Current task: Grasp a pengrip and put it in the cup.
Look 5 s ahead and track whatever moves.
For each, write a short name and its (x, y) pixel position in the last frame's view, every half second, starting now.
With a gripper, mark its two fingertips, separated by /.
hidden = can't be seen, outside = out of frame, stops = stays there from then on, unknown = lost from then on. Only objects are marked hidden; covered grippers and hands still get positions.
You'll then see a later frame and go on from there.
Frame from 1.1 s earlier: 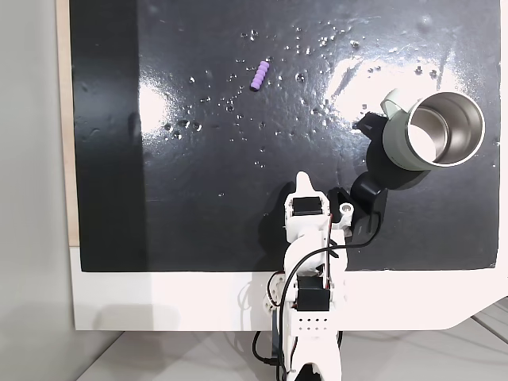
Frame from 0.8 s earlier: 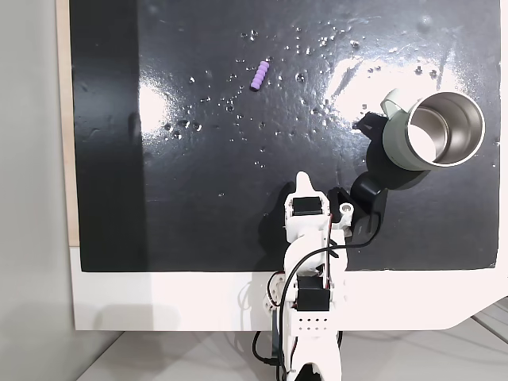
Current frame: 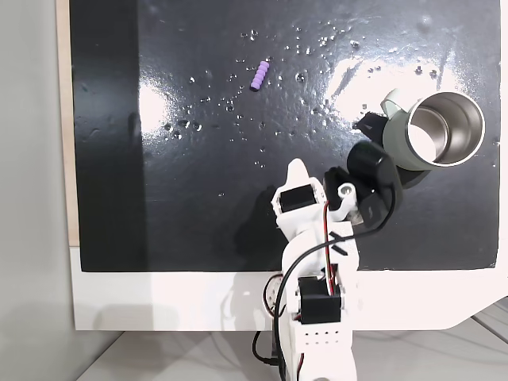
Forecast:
gripper: (303, 160)/(303, 160) (314, 110)/(313, 109) (306, 76)/(289, 59) (284, 72)/(263, 54) (269, 80)/(249, 64) (264, 80)/(261, 78) (275, 82)/(274, 81) (371, 83)/(370, 82) (454, 108)/(454, 107) (464, 122)/(461, 114) (464, 125)/(451, 91)

